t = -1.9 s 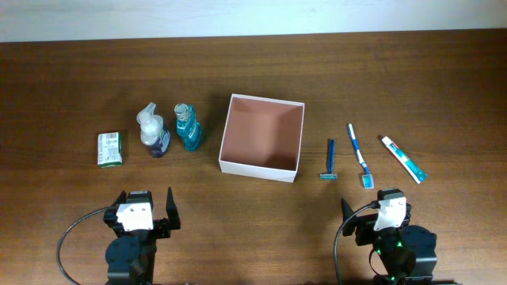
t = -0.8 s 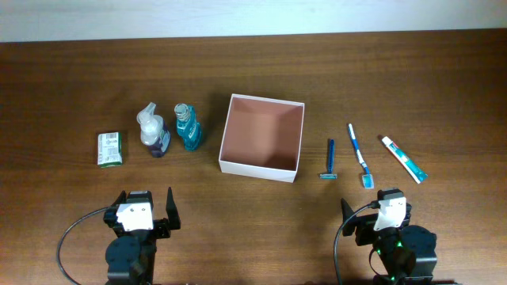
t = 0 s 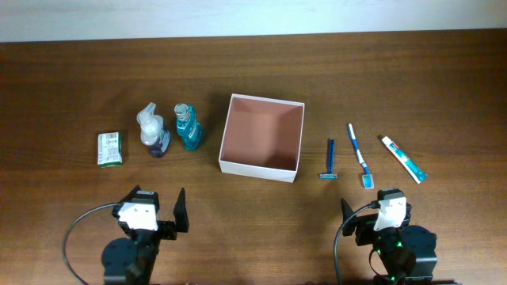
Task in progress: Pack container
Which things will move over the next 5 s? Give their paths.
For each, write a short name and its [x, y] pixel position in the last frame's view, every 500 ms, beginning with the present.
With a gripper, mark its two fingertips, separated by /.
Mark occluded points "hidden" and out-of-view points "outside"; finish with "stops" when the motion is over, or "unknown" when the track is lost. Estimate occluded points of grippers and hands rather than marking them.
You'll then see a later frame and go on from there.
teal mouthwash bottle: [188, 127] [188, 127] [188, 127] [188, 127] [188, 127] [188, 127] [188, 127] [188, 129] [200, 105] [263, 106] [286, 113]
robot's left gripper: [139, 186]/[181, 188] [96, 115]/[145, 110] [105, 69]/[146, 63] [160, 87]/[196, 87] [178, 110]/[197, 110] [176, 118]/[199, 117] [173, 116]/[194, 118] [182, 123]/[192, 124] [187, 97]/[201, 99] [261, 93]/[275, 99] [280, 101]/[298, 109]

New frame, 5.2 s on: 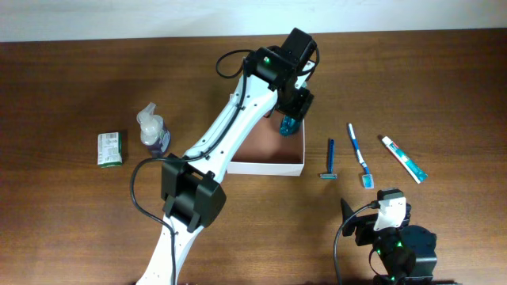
clear pump soap bottle: [154, 132] [154, 132] [154, 132] [154, 132] [155, 133] [163, 113] [192, 105] [232, 115] [265, 122] stops
robot's left gripper: [277, 98]/[302, 110] [253, 95]/[283, 108] [145, 74]/[185, 78] [131, 125]/[161, 124] [148, 136]/[163, 136] [144, 121]/[160, 120] [220, 89]/[238, 93] [258, 107]/[273, 110] [245, 106]/[275, 113] [148, 87]/[191, 88] [90, 153]/[126, 141]

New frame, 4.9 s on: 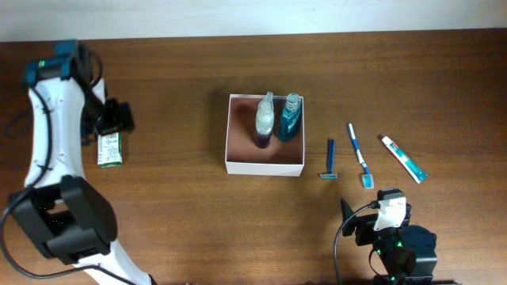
small green and white soap box: [109, 150] [109, 150] [114, 151] [120, 139] hidden hidden hidden [242, 145] stops
robot's left gripper: [93, 145]/[131, 133] [97, 157]/[131, 147] [110, 164]/[130, 158] [119, 148]/[139, 142] [200, 118]/[221, 122] [229, 123]/[249, 127] [215, 113]/[244, 116] [111, 89]/[157, 78] [58, 94]/[107, 75] stops
robot's right gripper: [343, 200]/[381, 193] [343, 200]/[381, 193] [343, 200]/[381, 193] [343, 200]/[381, 193] [343, 200]/[381, 193] [343, 200]/[381, 193] [343, 200]/[381, 193] [343, 200]/[381, 193] [331, 194]/[364, 181] [349, 151]/[390, 153] [332, 145]/[356, 151]

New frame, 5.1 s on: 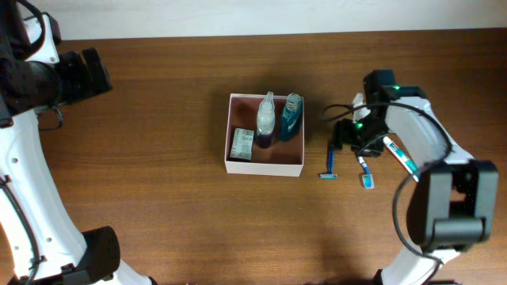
blue and white toothbrush: [360, 157] [360, 157] [360, 157] [360, 157] [360, 157] [360, 157] [360, 157] [359, 155] [346, 149] [267, 161] [265, 148]
robot's right gripper: [330, 148]/[353, 154] [318, 156]/[332, 159] [328, 161]/[328, 161] [296, 140]/[296, 140] [262, 138]/[262, 136] [293, 125]/[310, 109] [344, 131]/[363, 131] [353, 151]/[354, 151] [348, 117]/[348, 117] [257, 155]/[257, 154] [266, 144]/[272, 123]

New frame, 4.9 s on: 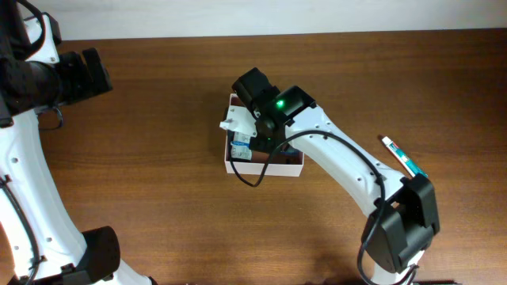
teal and white toothpaste tube: [405, 159] [405, 159] [405, 159] [403, 160] [393, 160] [361, 149] [303, 145] [278, 154] [274, 157] stops
robot's right gripper: [261, 144]/[266, 123] [351, 108]/[379, 100] [378, 136]/[405, 137] [382, 152]/[404, 151] [391, 156]/[394, 156] [359, 126]/[360, 126] [269, 135]/[269, 134] [256, 149]/[263, 119] [270, 132]/[299, 93] [421, 160]/[491, 150] [394, 205]/[449, 203]

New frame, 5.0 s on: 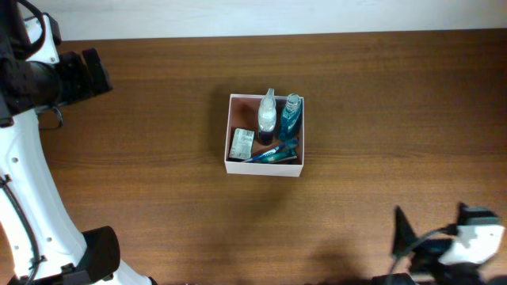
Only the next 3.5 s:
robot's left gripper: [57, 94]/[107, 76] [57, 94]/[107, 76] [57, 94]/[107, 76] [52, 115]/[104, 97] [100, 177]/[145, 166] [132, 196]/[172, 191] stops
robot's right gripper: [394, 205]/[449, 203] [346, 203]/[382, 203] [342, 206]/[378, 207] stops

